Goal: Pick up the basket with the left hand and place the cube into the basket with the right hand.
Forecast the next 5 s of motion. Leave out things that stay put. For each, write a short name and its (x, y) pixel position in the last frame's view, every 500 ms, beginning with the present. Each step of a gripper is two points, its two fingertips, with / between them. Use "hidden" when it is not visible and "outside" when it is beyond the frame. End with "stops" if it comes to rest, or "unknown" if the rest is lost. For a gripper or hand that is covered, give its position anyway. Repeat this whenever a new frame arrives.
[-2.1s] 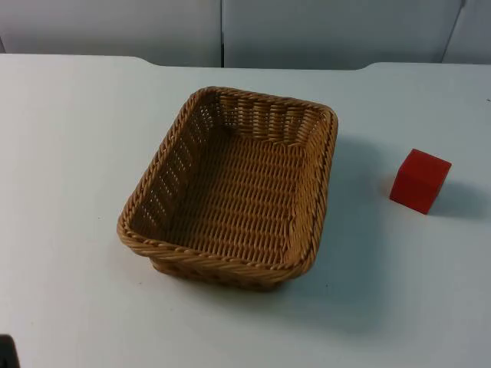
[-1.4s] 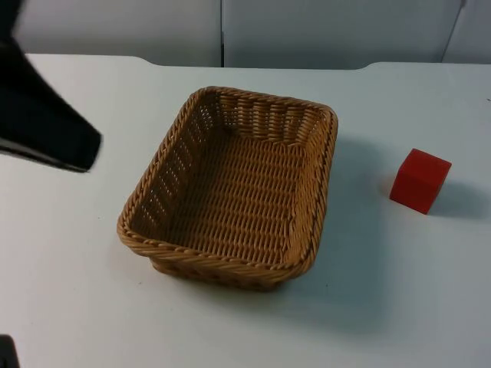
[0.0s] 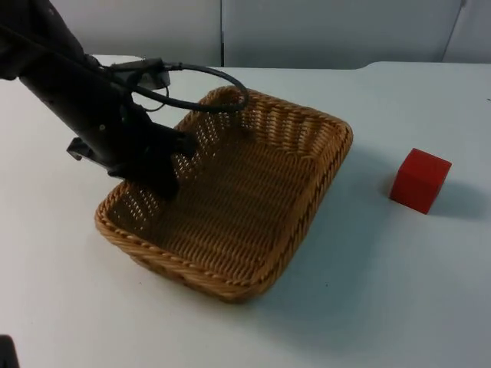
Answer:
brown wicker basket: (227, 194) (218, 153) (225, 142) (225, 142) (225, 142) (225, 142) (225, 142) (225, 142) (223, 137) (219, 125) (215, 113)
left gripper: (170, 195)/(156, 195) (161, 155)/(147, 157) (166, 145)/(153, 147) (166, 145)/(153, 147) (166, 145)/(153, 147) (166, 145)/(153, 147) (166, 145)/(153, 147) (166, 145)/(153, 147) (165, 141)/(151, 143) (161, 131)/(147, 133) (157, 122)/(143, 123)

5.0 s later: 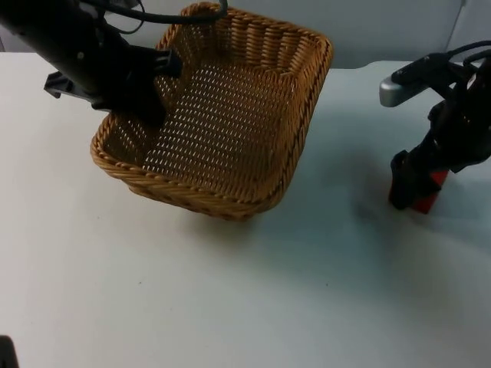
brown wicker basket: (215, 113) (214, 111) (212, 108) (211, 106) (211, 105) (210, 105) (210, 106) (213, 121) (220, 149) (227, 177) (227, 179)
red cube: (420, 181) hidden hidden hidden (235, 39) (232, 65) (230, 96) (233, 124) (239, 151) (246, 177) (246, 179)
left gripper: (157, 122)/(143, 123) (156, 120)/(143, 122) (155, 118)/(142, 120) (155, 117)/(141, 119) (155, 117)/(141, 119) (154, 117)/(140, 119) (154, 117)/(140, 119) (163, 127)/(141, 133) (181, 146)/(142, 159) (199, 164)/(144, 185) outside
right gripper: (399, 203)/(415, 173) outside outside outside (228, 51)/(241, 21) outside outside outside outside outside outside

